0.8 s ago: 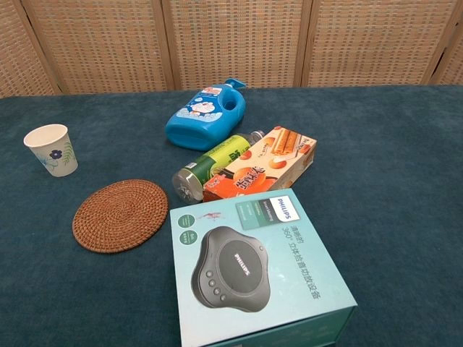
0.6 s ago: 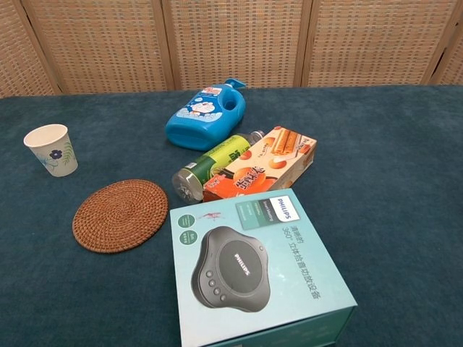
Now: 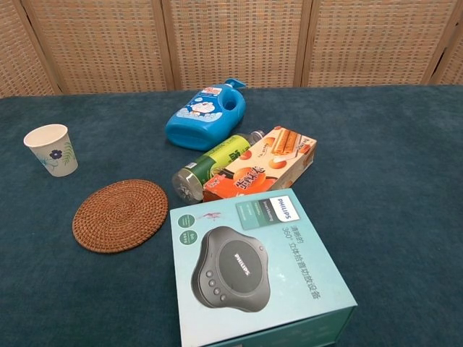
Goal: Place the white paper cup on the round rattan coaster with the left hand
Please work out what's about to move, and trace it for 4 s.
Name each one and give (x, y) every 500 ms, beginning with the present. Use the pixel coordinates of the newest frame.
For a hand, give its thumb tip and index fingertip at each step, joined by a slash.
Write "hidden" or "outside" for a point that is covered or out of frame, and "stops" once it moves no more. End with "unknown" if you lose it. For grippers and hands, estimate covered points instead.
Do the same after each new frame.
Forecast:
white floral paper cup: (52, 150) (52, 150) (53, 150) (50, 144) (71, 147) (93, 165) (108, 190) stops
left robot hand: outside (18, 166)/(53, 103) (49, 157)/(74, 100) (51, 153)/(72, 112) (68, 161)/(104, 110) (88, 181)/(134, 126) (103, 207)/(150, 156) (97, 208)/(148, 152) (83, 203)/(142, 134)

